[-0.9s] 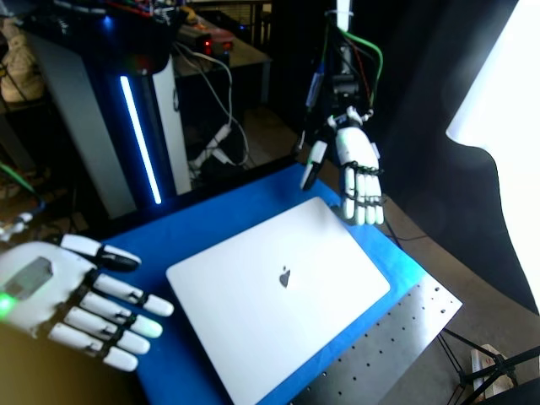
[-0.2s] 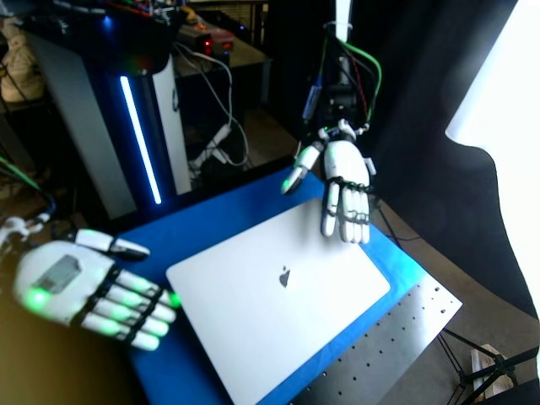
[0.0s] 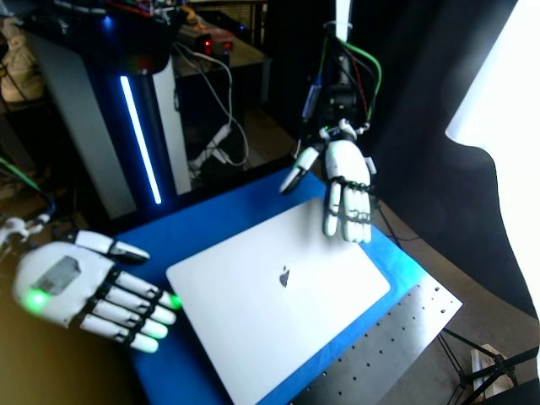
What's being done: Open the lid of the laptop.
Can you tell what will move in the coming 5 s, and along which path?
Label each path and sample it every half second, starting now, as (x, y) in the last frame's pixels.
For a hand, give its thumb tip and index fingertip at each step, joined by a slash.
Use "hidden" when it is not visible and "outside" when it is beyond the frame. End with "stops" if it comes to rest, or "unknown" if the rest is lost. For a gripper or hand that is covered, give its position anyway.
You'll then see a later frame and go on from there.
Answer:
silver laptop: (278, 294) (278, 294) (278, 294) (278, 294) (278, 294) (278, 294) (279, 294) (283, 295) (289, 296) (296, 302) (302, 310)
left robot hand: (148, 258)/(181, 304) (163, 248)/(191, 282) (171, 241)/(204, 273) (172, 242)/(206, 273) (174, 243)/(209, 274) (175, 244)/(211, 274) (176, 244)/(213, 274) (178, 246)/(216, 275) stops
right robot hand: (283, 192)/(329, 235) (281, 197)/(327, 239) (279, 197)/(327, 241) (274, 201)/(318, 246) (268, 204)/(309, 250) (262, 208)/(300, 254) (268, 224)/(287, 279) (284, 216)/(311, 276) (302, 219)/(354, 276) (334, 245)/(450, 307) (374, 282)/(537, 349)

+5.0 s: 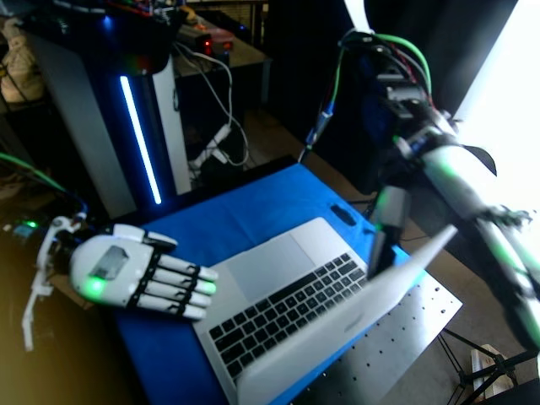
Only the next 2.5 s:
silver laptop: (302, 310) (306, 316) (325, 321) (310, 311) stops
left robot hand: (177, 245)/(217, 275) (176, 247)/(218, 276) (180, 248)/(223, 276) (184, 247)/(227, 276) (179, 238)/(219, 272) (156, 213)/(189, 255)
right robot hand: (374, 282)/(537, 349) (409, 300)/(538, 333) (436, 300)/(538, 295) (408, 262)/(533, 267) (351, 195)/(493, 179) (309, 167)/(423, 208)

